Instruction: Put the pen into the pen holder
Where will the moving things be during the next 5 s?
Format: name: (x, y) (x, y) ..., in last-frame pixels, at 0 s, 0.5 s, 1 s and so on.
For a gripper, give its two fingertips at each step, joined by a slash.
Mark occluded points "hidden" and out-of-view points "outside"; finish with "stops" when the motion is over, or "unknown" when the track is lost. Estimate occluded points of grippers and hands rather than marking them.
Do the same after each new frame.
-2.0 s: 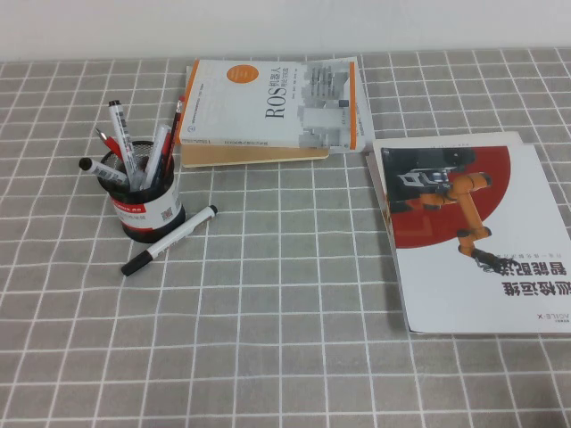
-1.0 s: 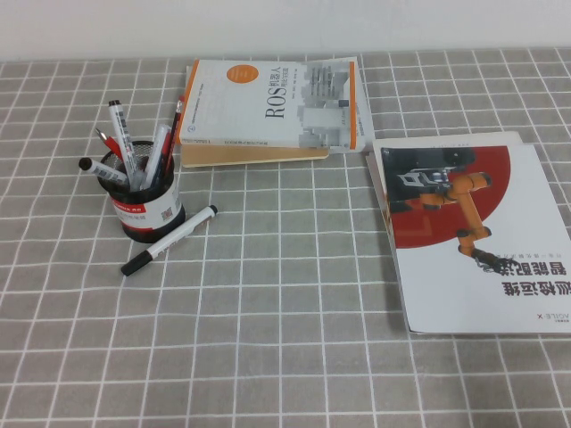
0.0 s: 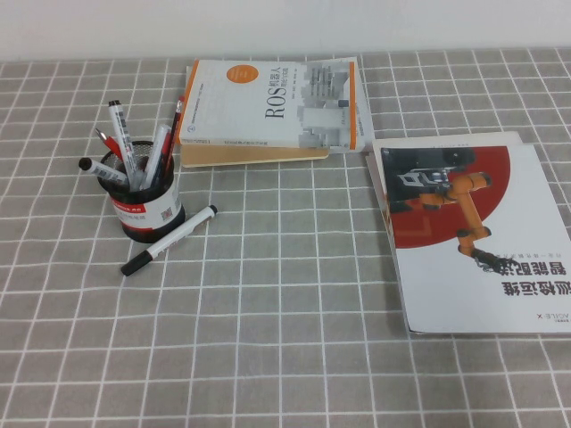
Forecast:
robot's right gripper: outside outside outside outside (496, 211)/(496, 211) (352, 268)/(352, 268) (200, 271)/(200, 271) (174, 236)/(174, 236) (128, 255)/(139, 226) (140, 266)/(144, 243) (139, 279)/(143, 257)

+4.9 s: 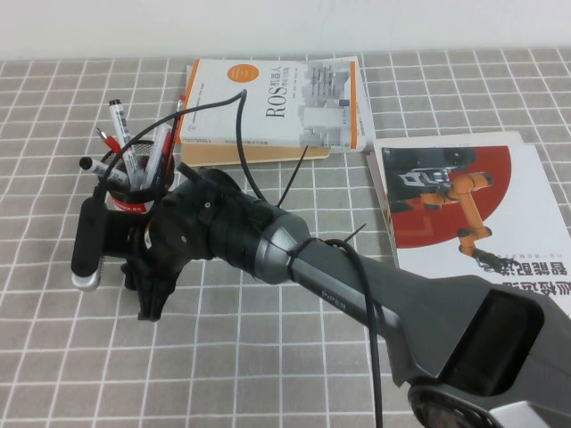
white marker pen with black cap: hidden hidden hidden (170, 240) (224, 262) (244, 266) (262, 270) stops
robot's right gripper: (140, 279)/(143, 257) (137, 275)/(141, 253) (125, 258)/(134, 237) (113, 239)/(118, 231) (181, 249)/(181, 249) (216, 211)/(216, 211) (193, 185)/(194, 185) (225, 190)/(225, 190) (306, 191)/(306, 191) (310, 207)/(310, 207) (244, 223)/(264, 221)

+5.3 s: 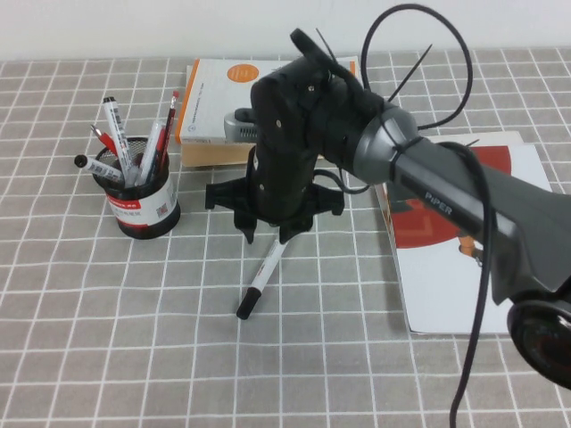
white marker pen with black cap: (265, 271) (269, 273) (277, 209) (251, 148) (233, 55) (153, 64) (140, 118) (141, 142) (140, 155) stops
robot's right gripper: (254, 234)/(279, 236) (262, 264)/(283, 265) (267, 198)/(277, 194) (242, 141)/(253, 136) (234, 48)/(242, 47) (141, 64)/(149, 59) (133, 113)/(140, 107) (146, 129)/(157, 122) (120, 80)/(123, 77) (83, 55)/(83, 55) (69, 91)/(69, 91)

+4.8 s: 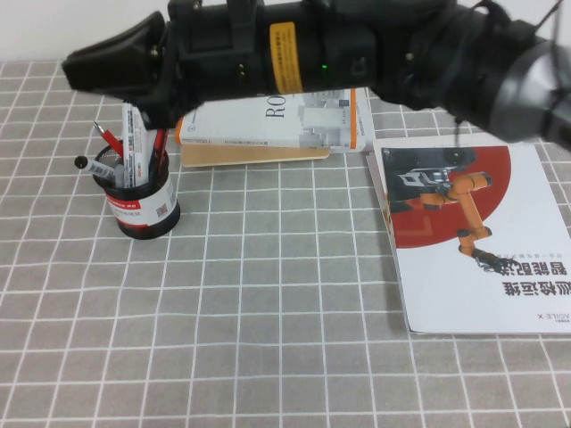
robot's right gripper: (71, 76)/(71, 76) (79, 85)/(79, 85) (287, 118)/(287, 118) (548, 151)/(548, 151) outside outside outside outside outside outside unknown

